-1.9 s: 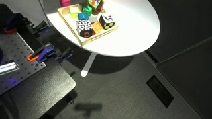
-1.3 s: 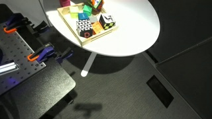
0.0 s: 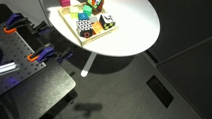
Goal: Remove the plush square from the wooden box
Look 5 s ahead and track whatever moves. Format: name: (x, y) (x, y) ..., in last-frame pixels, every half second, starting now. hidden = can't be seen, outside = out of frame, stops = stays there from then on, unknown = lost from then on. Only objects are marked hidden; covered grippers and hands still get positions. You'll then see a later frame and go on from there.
colorful plush cube: (96, 4) (96, 4) (96, 4) (96, 4) (96, 4) hidden hidden hidden hidden hidden (76, 0)

